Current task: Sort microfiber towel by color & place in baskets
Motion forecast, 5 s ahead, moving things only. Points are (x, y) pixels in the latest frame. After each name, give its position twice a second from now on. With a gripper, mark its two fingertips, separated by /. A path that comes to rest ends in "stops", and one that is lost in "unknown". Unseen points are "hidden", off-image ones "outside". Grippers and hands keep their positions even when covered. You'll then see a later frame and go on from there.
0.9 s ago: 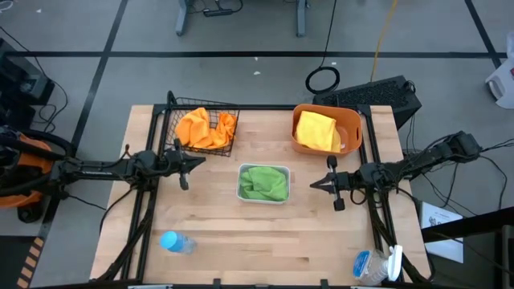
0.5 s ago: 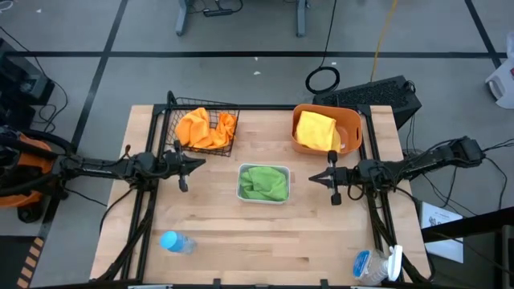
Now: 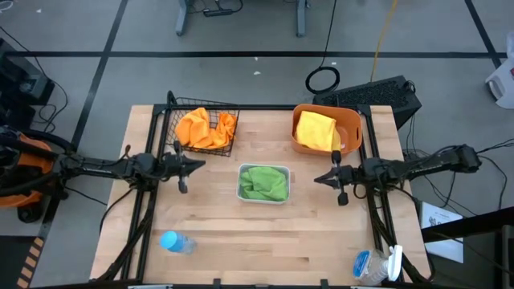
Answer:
robot's right gripper: (313, 180)/(313, 180) (317, 180)/(317, 180) (320, 182)/(320, 182) (323, 177)/(323, 177) (323, 175)/(323, 175) stops

